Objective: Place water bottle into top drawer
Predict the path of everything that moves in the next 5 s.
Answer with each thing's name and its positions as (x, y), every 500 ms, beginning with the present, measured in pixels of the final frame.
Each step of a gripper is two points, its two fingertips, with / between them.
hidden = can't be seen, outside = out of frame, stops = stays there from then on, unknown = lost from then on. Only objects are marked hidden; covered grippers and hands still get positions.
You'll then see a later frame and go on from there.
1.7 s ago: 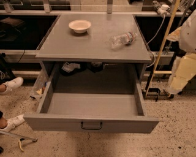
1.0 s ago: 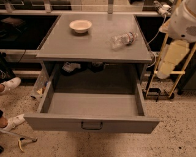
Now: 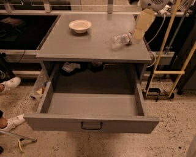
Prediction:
clear plastic water bottle: (123, 40) (123, 40) (123, 40) (123, 40) (123, 40) (122, 40) (122, 40) (122, 41) (122, 42) (124, 36) (126, 29)
robot gripper: (135, 42)/(134, 33) (134, 44)/(133, 34) (132, 45)/(131, 35) (122, 49)/(122, 39) (117, 52)/(117, 40) (116, 55)/(115, 41) (115, 56)/(114, 42) (114, 55)/(113, 42) (113, 52)/(112, 43) (114, 45)/(114, 37) (116, 38)/(115, 31)

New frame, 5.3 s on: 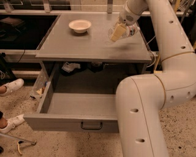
clear plastic water bottle: (123, 32) (113, 32) (108, 32) (106, 31) (103, 30) (97, 32) (84, 31) (84, 36) (85, 55) (86, 75) (88, 89)
robot gripper: (113, 41)/(112, 33) (102, 40)/(101, 32) (95, 37)/(95, 30) (89, 35)/(90, 27) (84, 32)/(85, 25) (76, 33)/(78, 26) (60, 31)/(63, 25) (60, 35)/(64, 29) (64, 56)/(66, 49) (68, 77)/(70, 69) (71, 90)/(72, 83)

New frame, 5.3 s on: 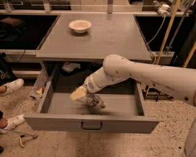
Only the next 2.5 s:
clear plastic water bottle: (89, 99) (89, 99) (90, 98) (87, 101) (84, 104) (82, 107)
robot gripper: (72, 98)/(74, 91) (72, 98)/(74, 91) (73, 98)/(75, 90) (73, 98)/(76, 90) (74, 98)/(76, 90) (76, 100)/(79, 91)

